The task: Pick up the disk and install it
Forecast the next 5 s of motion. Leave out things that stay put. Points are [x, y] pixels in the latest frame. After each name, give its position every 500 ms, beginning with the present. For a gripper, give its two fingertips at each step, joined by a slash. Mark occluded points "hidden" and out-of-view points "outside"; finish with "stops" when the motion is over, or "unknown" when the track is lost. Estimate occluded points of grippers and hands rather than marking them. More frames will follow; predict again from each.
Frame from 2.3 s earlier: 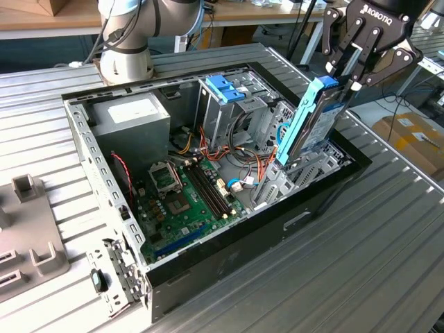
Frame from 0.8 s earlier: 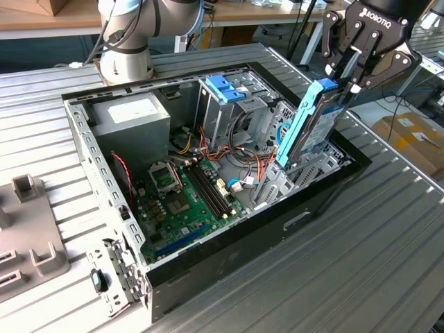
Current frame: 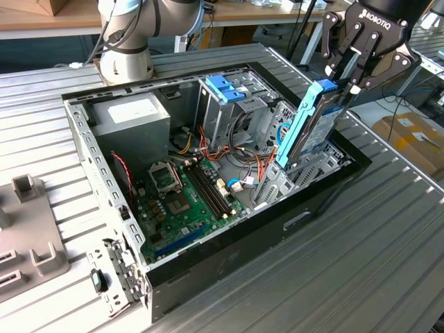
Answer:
hard drive in blue caddy: [314, 121] [314, 122] [313, 122] [313, 123] [312, 123] [311, 127] [309, 130] [307, 135] [305, 139] [303, 143] [300, 148]
gripper: [330, 92]/[343, 101] [330, 92]/[342, 102] [329, 93]/[342, 103] [329, 95]/[341, 104] [329, 95]/[341, 104] [328, 96]/[340, 105] [325, 102]/[337, 111] [321, 107]/[333, 117] [318, 113]/[329, 122] [315, 118]/[326, 128] [312, 123]/[323, 133]

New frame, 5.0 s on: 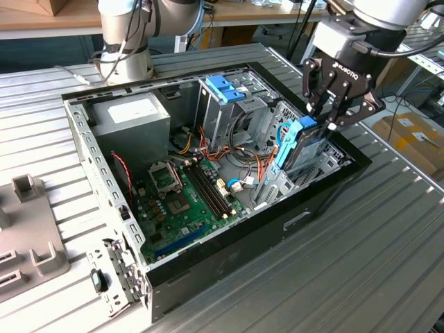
hard drive in blue caddy: [300, 148] [298, 151] [298, 152] [297, 154] [296, 156] [296, 156] [296, 156] [296, 156] [294, 158] [291, 164] [288, 169]
gripper: [312, 123]/[323, 133] [309, 128]/[320, 137] [308, 130]/[319, 139] [307, 132]/[317, 141] [306, 134]/[316, 143] stops

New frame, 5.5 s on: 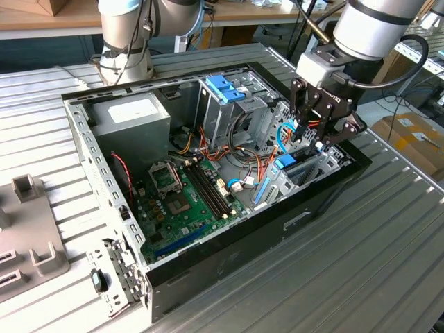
gripper: [299, 138]/[312, 150] [299, 139]/[312, 151] [298, 140]/[311, 152] [298, 140]/[311, 152] [298, 140]/[311, 152] [298, 140]/[311, 152] [300, 136]/[313, 148] [300, 134]/[313, 146] [295, 129]/[307, 141] [296, 126]/[308, 137] [298, 123]/[310, 134]

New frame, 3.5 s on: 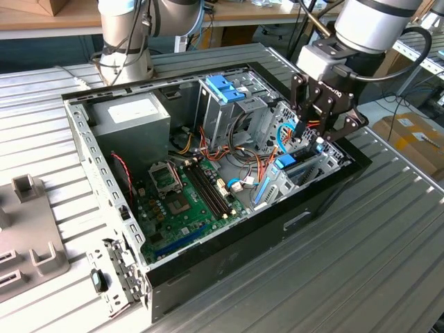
gripper: [300, 134]/[313, 146] [295, 129]/[307, 141] [296, 126]/[308, 137] [298, 123]/[310, 134] [299, 124]/[311, 135] [299, 126]/[311, 137] [297, 128]/[310, 139] [297, 128]/[309, 139] [300, 132]/[306, 137] stops

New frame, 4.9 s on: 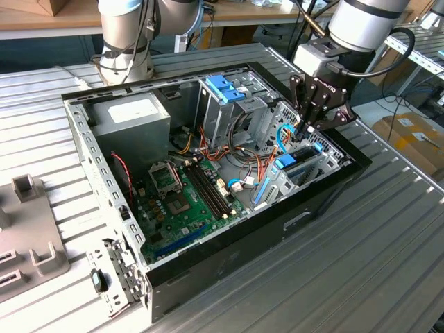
gripper: [302, 133]/[304, 135] [302, 134]/[304, 136] [305, 137]/[307, 139] [305, 139]/[308, 142] [304, 141]/[307, 144] stops

